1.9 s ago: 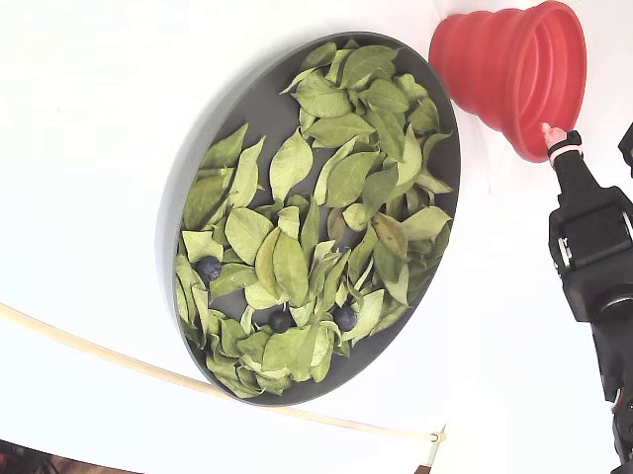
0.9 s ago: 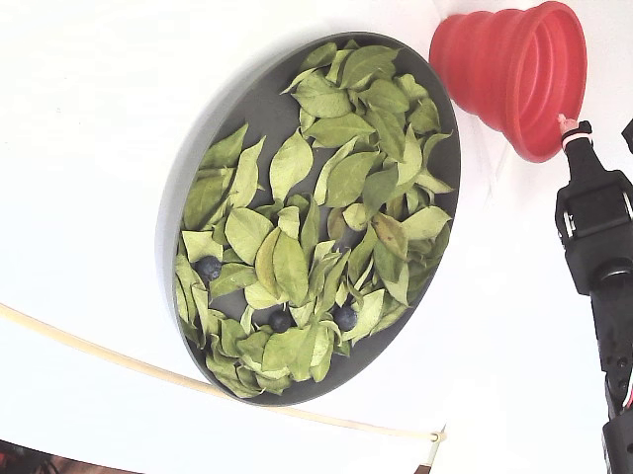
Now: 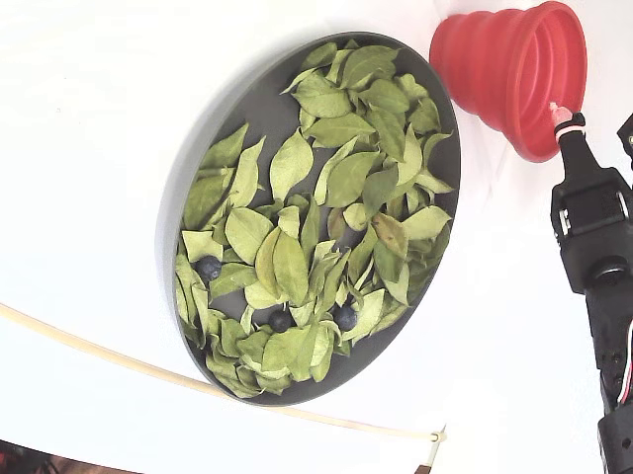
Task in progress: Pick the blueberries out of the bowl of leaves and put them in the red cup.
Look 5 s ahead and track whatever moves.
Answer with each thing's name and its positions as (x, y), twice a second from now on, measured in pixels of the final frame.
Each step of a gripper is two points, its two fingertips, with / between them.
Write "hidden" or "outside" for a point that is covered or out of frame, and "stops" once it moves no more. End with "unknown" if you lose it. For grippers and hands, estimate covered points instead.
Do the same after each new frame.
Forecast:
gripper: (573, 139)/(567, 120) (574, 158)/(569, 140) (562, 178)/(557, 161) (535, 201)/(529, 186) (518, 226)/(511, 212) (486, 249)/(478, 236) (469, 278)/(459, 267) (423, 315)/(412, 307) (388, 349)/(375, 343) (370, 371)/(357, 366) (363, 367)/(350, 362)

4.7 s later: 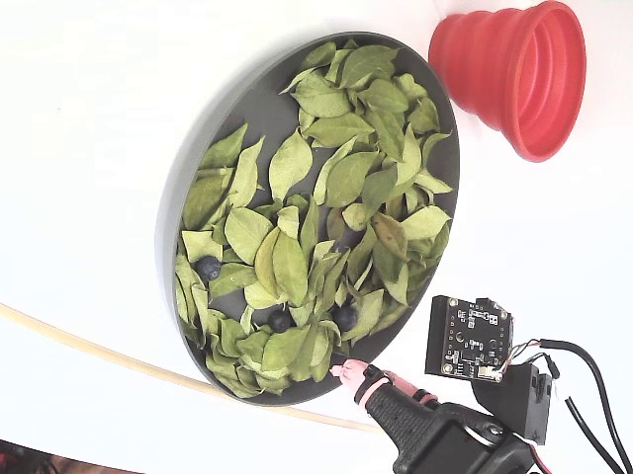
gripper: (373, 369)/(360, 364) (354, 365)/(341, 360) (330, 365)/(317, 360) (316, 359)/(303, 353) (301, 335)/(286, 328) (302, 323)/(287, 316) (298, 321)/(283, 314) (295, 331)/(280, 324) (291, 332)/(276, 325) (291, 325)/(276, 318) (288, 328)/(278, 324)

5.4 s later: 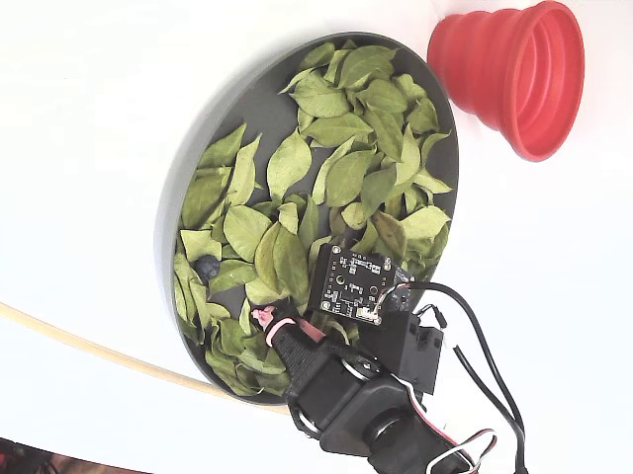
gripper: (282, 341)/(276, 339) (278, 349)/(274, 348) (287, 329)/(283, 328) (313, 301)/(309, 300) (333, 299)/(329, 298) (367, 290)/(363, 288) (388, 282)/(385, 280) (424, 258)/(420, 256) (456, 237)/(453, 235) (511, 202)/(508, 199) (529, 178)/(526, 174)

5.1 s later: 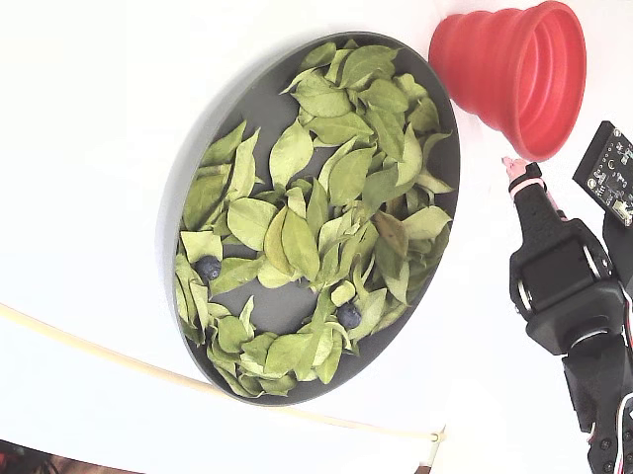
gripper: (530, 174)/(528, 171) (547, 161)/(545, 158) (555, 151)/(554, 148) (566, 136)/(564, 132) (571, 123)/(569, 119) (567, 122)/(558, 103) (556, 129)/(548, 113) (560, 135)/(553, 119) (536, 151)/(529, 136) (517, 161)/(508, 146) (504, 182)/(494, 169)

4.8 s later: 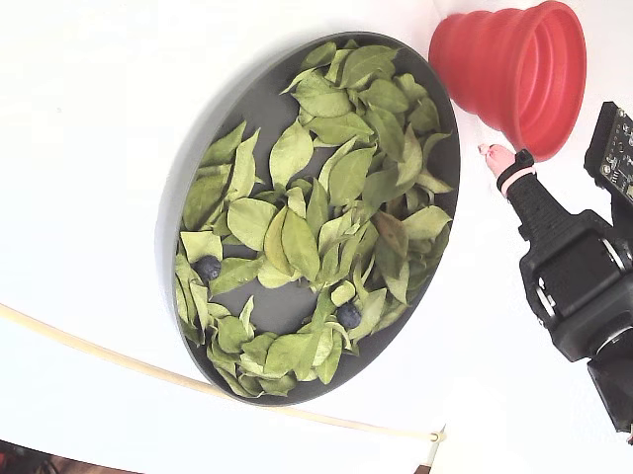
gripper: (509, 171)/(500, 157) (479, 194)/(469, 182) (444, 224)/(432, 213) (413, 246)/(399, 237) (372, 271)/(356, 264) (350, 281)/(334, 275) (309, 297)/(293, 293) (292, 298)/(277, 294) (272, 298)/(257, 294) (247, 303)/(232, 299) (246, 288)/(231, 283)

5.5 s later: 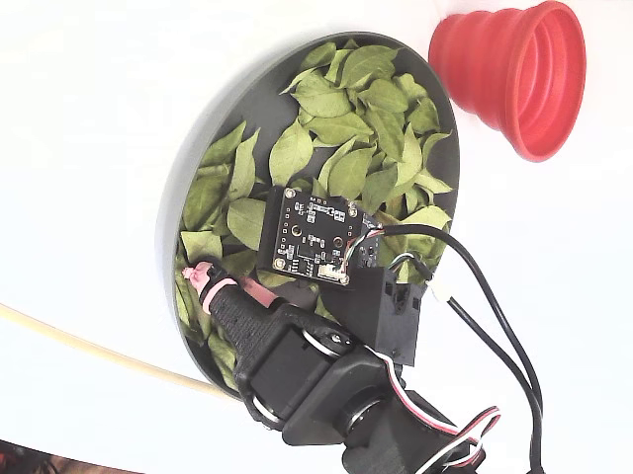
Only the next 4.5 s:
gripper: (240, 281)/(225, 276) (239, 275)/(225, 269) (228, 278)/(213, 273) (228, 273)/(221, 270) (230, 270)/(225, 269) (236, 269)/(232, 268) (251, 265)/(247, 264) (281, 265)/(277, 263) (327, 256)/(323, 255) (369, 252)/(365, 250)

